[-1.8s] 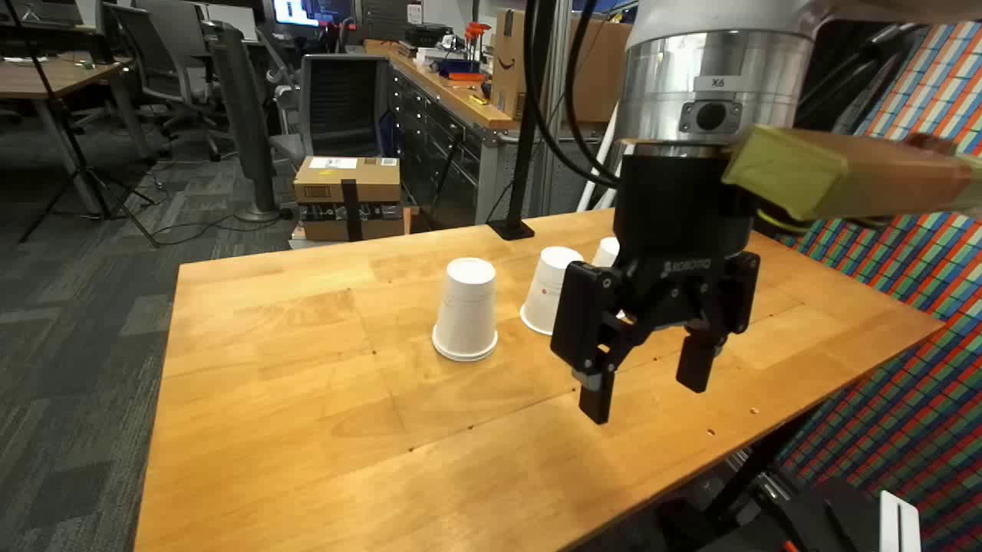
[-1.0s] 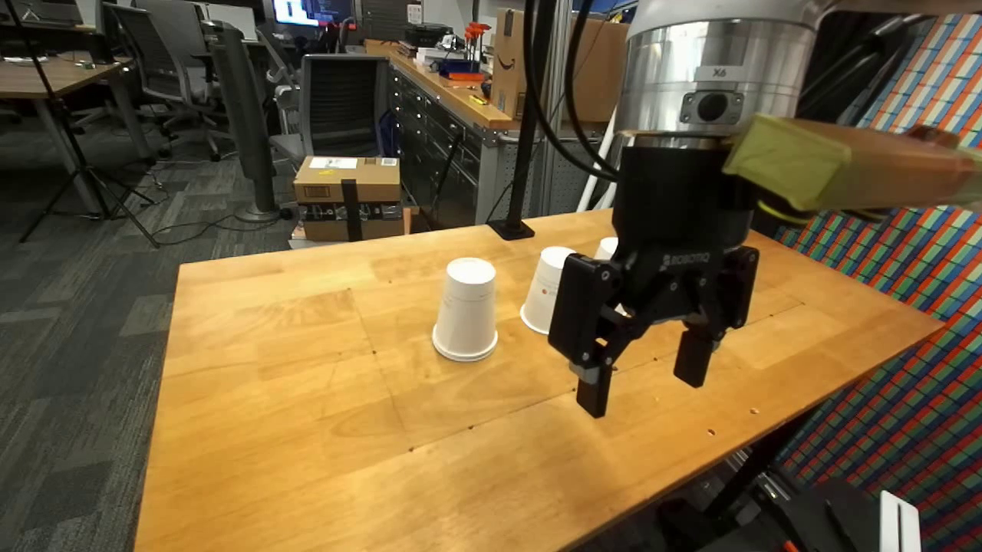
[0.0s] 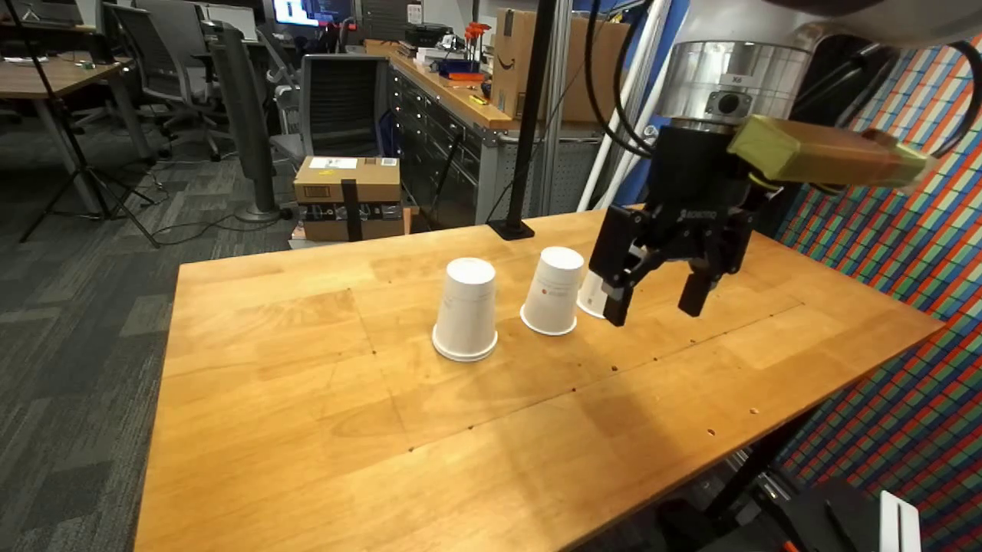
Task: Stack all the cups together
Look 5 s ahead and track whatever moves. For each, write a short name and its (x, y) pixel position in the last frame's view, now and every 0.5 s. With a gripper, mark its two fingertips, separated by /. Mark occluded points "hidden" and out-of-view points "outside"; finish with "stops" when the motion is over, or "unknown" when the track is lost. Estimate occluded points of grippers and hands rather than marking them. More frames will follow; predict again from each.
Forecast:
gripper: (686, 310)/(617, 321) (695, 261)/(637, 270) (653, 230)/(604, 239) (648, 226)/(607, 235) (657, 231)/(620, 240) (647, 238)/(614, 249) (643, 233)/(613, 244) (626, 237)/(597, 248) (623, 241)/(595, 253) (631, 240)/(601, 253) (640, 248)/(608, 262)

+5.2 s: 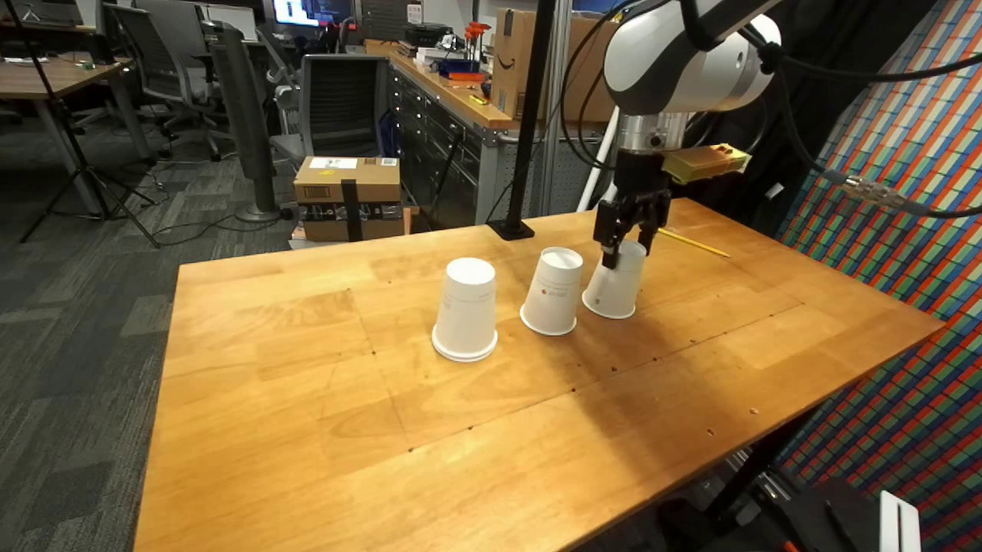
white paper cup: (615, 279) (615, 280) (611, 276) (618, 249) (607, 219) (590, 189) (571, 201) (564, 212) (562, 222) (563, 231) (563, 233)
gripper: (642, 254)/(611, 267) (636, 262)/(613, 271) (632, 257)/(609, 266) (637, 227)/(614, 240) (639, 183)/(615, 199) (612, 160)/(587, 177) (593, 177)/(564, 190) (588, 187)/(558, 199) (586, 198)/(556, 210) (587, 207)/(557, 220) (588, 209)/(557, 221)

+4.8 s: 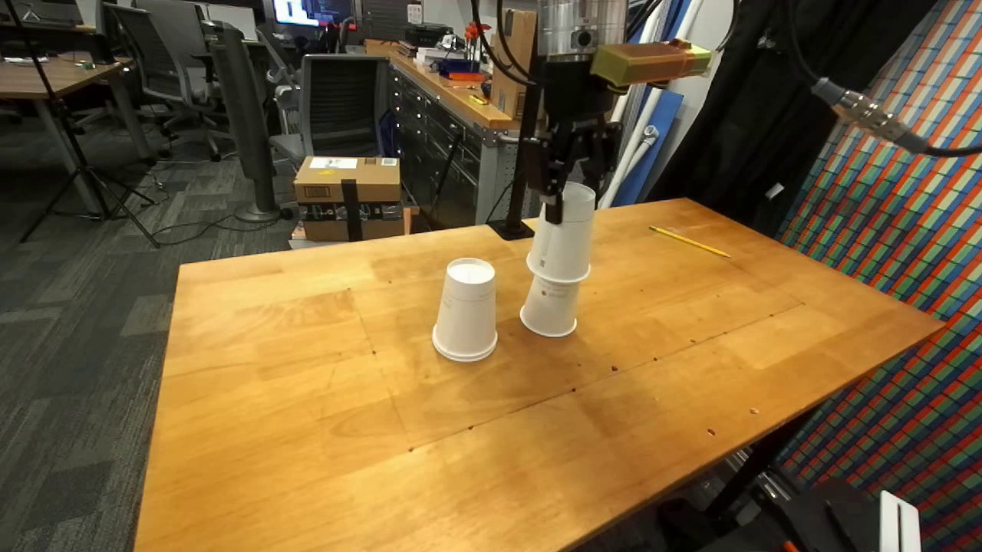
white paper cup: (563, 233) (562, 233) (567, 240) (568, 257) (560, 284) stops
gripper: (588, 209)/(557, 221) (586, 208)/(557, 221) (588, 207)/(562, 221) (592, 224)/(569, 241) (599, 225)/(567, 250) (598, 234)/(563, 259) (595, 246)/(560, 270) (584, 250)/(550, 273) (581, 235)/(548, 257) (589, 223)/(555, 243) (588, 233)/(553, 253)

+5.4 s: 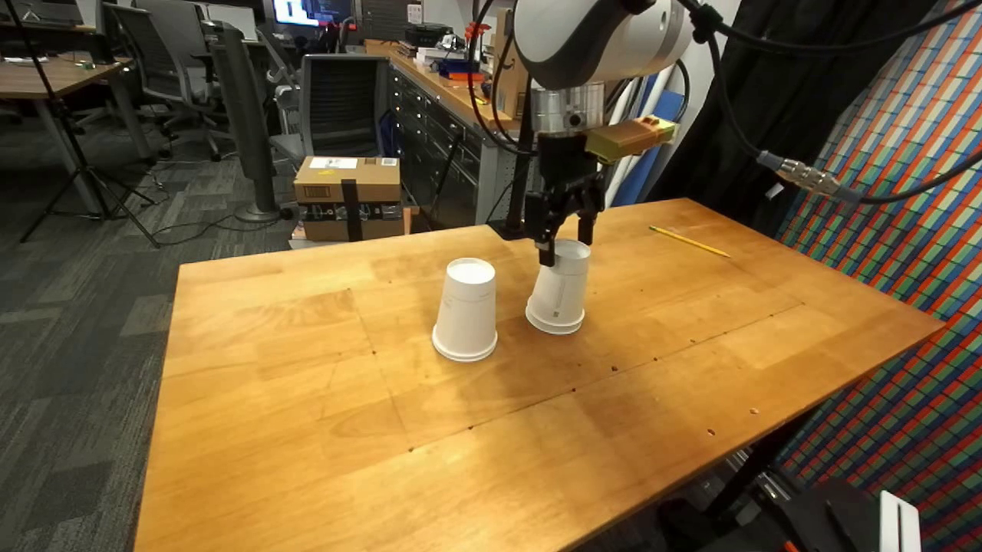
white paper cup: (560, 284) (559, 285) (558, 285) (558, 274) (557, 234) (549, 201) (531, 182) (516, 182) (504, 182) (493, 185) (490, 196)
white paper cup with red logo: (558, 290) (557, 291) (557, 291) (557, 280) (555, 241) (548, 207) (529, 190) (516, 190) (503, 189) (493, 192) (490, 204)
gripper: (584, 243)/(550, 264) (578, 256)/(554, 270) (578, 256)/(554, 270) (578, 246)/(554, 259) (578, 205)/(554, 219) (569, 160)/(542, 177) (550, 144)/(520, 164) (534, 141)/(502, 162) (524, 139)/(489, 159) (516, 143)/(477, 160) (511, 149)/(470, 164)

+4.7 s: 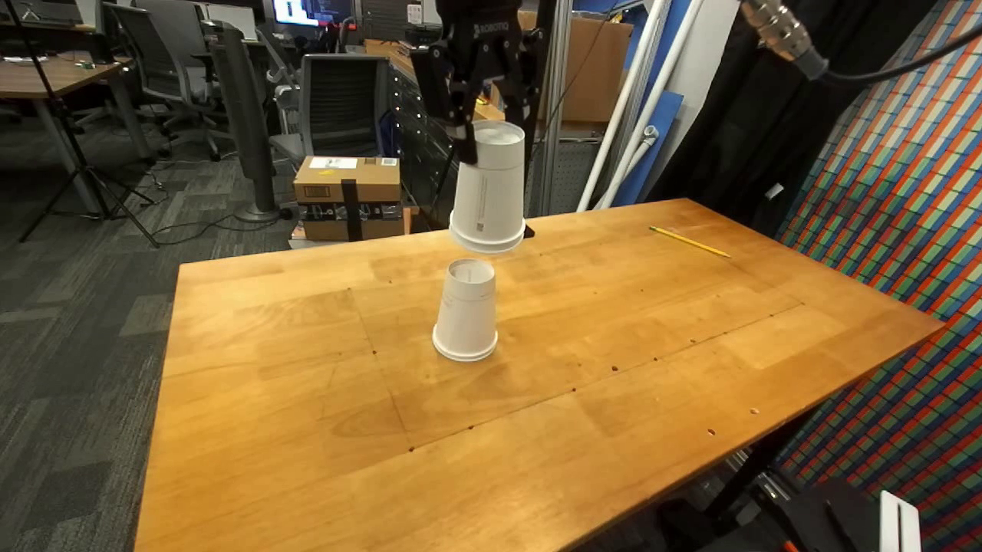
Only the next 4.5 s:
white paper cup: (489, 186) (490, 202) (490, 214) (487, 220) (475, 222) (470, 231) (469, 234) (468, 294) stops
white paper cup with red logo: (489, 193) (490, 209) (489, 222) (486, 227) (474, 230) (468, 239) (468, 242) (468, 301) stops
gripper: (514, 144)/(474, 159) (513, 156)/(471, 170) (518, 179)/(478, 195) (512, 183)/(472, 198) (499, 183)/(459, 198) (492, 193)/(452, 208) (492, 196)/(453, 211) (499, 199)/(445, 220) (495, 200)/(436, 220) (498, 180)/(436, 196)

